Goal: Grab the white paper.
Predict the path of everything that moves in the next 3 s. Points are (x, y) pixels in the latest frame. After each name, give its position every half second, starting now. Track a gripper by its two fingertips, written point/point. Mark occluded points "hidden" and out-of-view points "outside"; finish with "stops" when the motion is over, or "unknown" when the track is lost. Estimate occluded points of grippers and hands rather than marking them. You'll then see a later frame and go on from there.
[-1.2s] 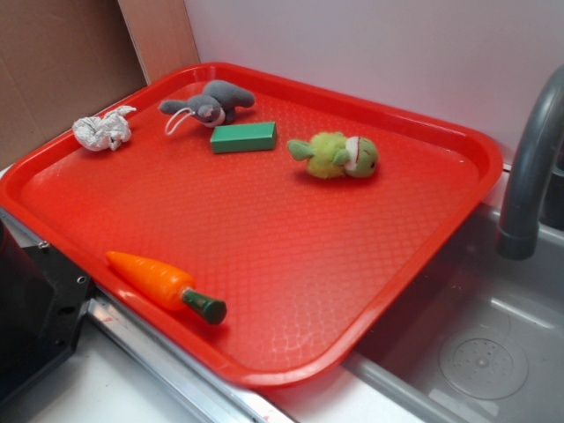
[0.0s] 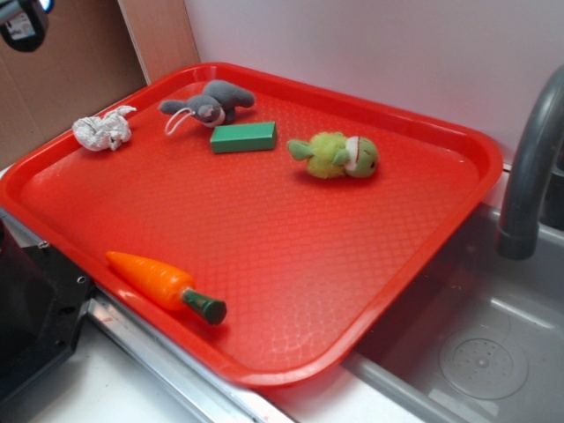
crumpled white paper: (103, 130) (103, 130) (103, 130) (107, 127) (114, 122) (108, 119) (105, 96)
robot's right gripper: (45, 18)/(43, 45) (89, 65)/(61, 92) (99, 79)/(77, 113) (110, 117)/(87, 148) (107, 120)/(91, 142) (104, 135)/(96, 146) (87, 93)/(91, 103)

